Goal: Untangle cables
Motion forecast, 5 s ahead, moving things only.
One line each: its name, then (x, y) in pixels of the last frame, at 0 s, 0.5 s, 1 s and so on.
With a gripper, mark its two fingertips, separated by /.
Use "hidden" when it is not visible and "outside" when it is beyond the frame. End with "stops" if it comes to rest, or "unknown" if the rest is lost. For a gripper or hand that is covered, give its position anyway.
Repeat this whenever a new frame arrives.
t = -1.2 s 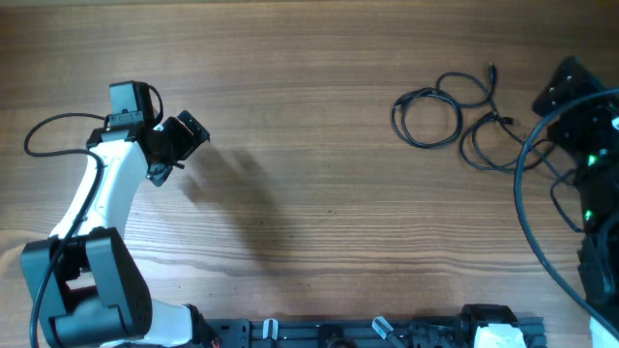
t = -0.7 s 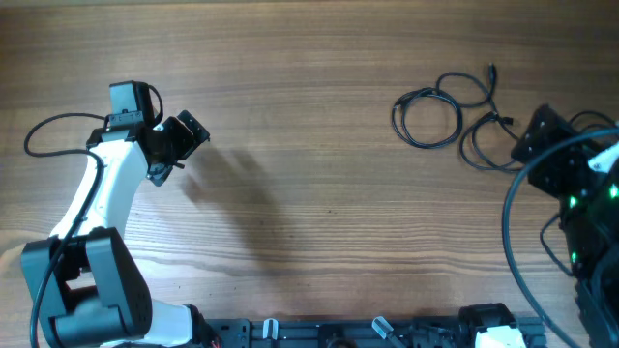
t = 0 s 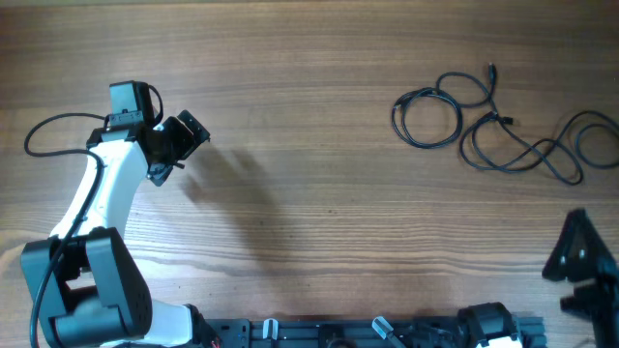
robot's left gripper: (173, 165)/(204, 134) (173, 165)/(204, 134) (173, 165)/(204, 134) (173, 165)/(204, 134) (173, 165)/(204, 134) (173, 165)/(204, 134) (173, 165)/(204, 134) (143, 133)/(178, 101) (139, 175)/(178, 149) (139, 174)/(183, 173) (163, 187)/(208, 181)
robot's right gripper: (575, 205)/outside (572, 272)/outside (532, 171)/(571, 174) (445, 173)/(490, 172) (436, 178)/(484, 176) stops

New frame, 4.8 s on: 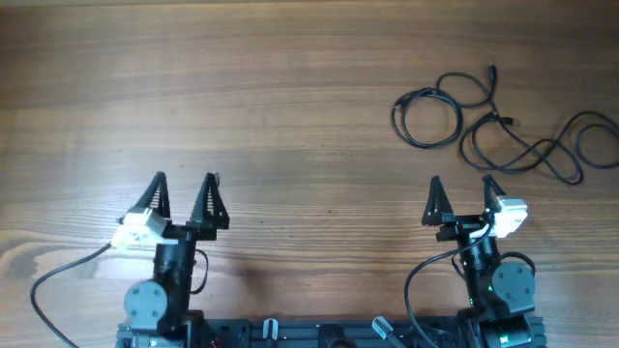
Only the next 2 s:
robot's left gripper: (158, 171)/(206, 174) (162, 184)/(214, 184) stops

